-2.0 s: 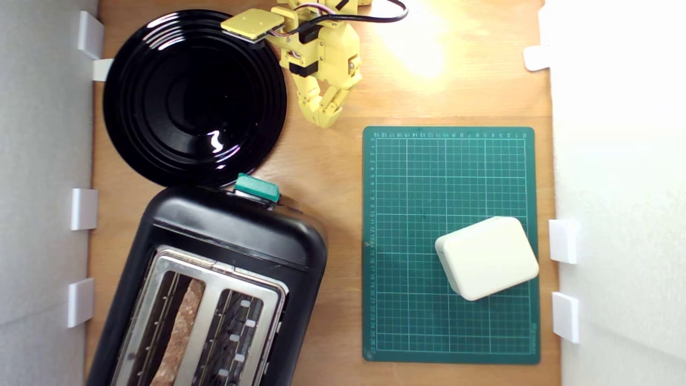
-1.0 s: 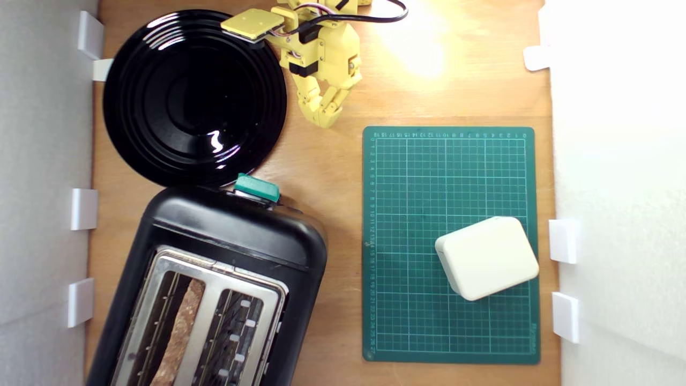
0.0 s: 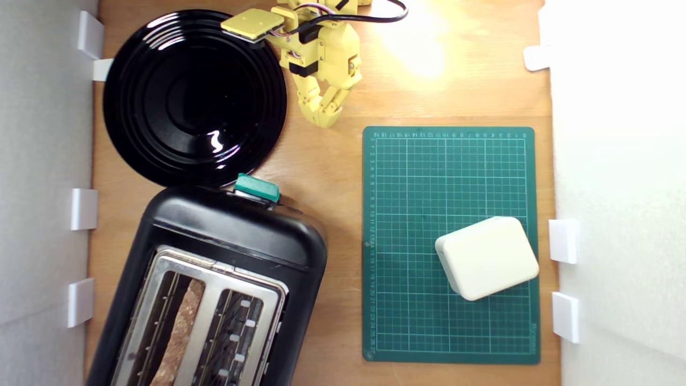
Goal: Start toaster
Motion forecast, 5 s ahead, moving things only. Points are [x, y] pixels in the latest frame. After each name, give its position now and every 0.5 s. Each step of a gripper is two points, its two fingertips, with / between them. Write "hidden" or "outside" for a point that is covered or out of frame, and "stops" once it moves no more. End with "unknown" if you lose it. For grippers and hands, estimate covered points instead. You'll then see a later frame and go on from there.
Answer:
yellow gripper: [317, 122]/[324, 125] [317, 122]/[324, 125] [317, 122]/[324, 125] [313, 122]/[320, 125] [299, 119]/[307, 122] [261, 128]/[271, 133] [239, 153]/[251, 158] [247, 172]/[257, 176] [250, 179]/[260, 183] [253, 184]/[263, 188] [255, 192]/[265, 196]

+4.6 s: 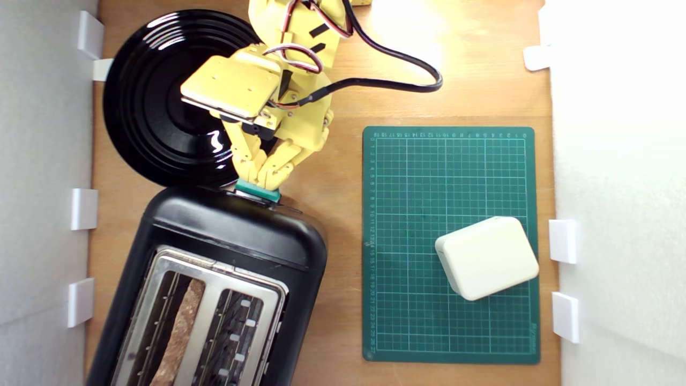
slice of bread: [178, 337] [180, 336] [182, 335] [187, 332] [188, 330] stops
yellow gripper: [254, 186]/[264, 189] [255, 194]/[265, 198] [254, 194]/[264, 197] [254, 189]/[264, 192] [256, 189]/[265, 192] [256, 191]/[266, 195] [256, 192]/[266, 196] [257, 194]/[267, 197] [261, 197]/[271, 201] stops

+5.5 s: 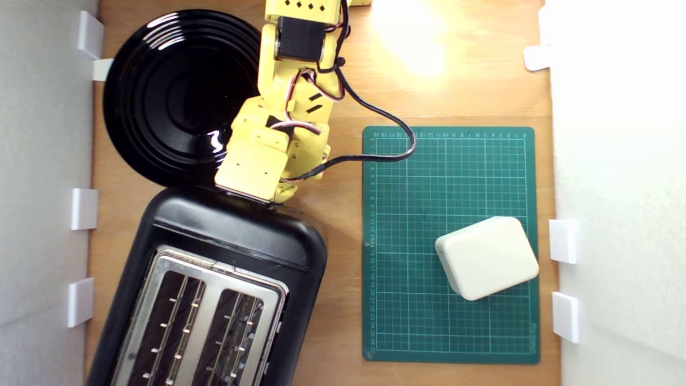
yellow gripper: [266, 198]/[275, 202] [254, 179]/[266, 184] [248, 143]/[261, 149] [257, 103]/[268, 109] [285, 122]/[295, 125] [310, 130]/[319, 133] [323, 127]/[331, 129] stops

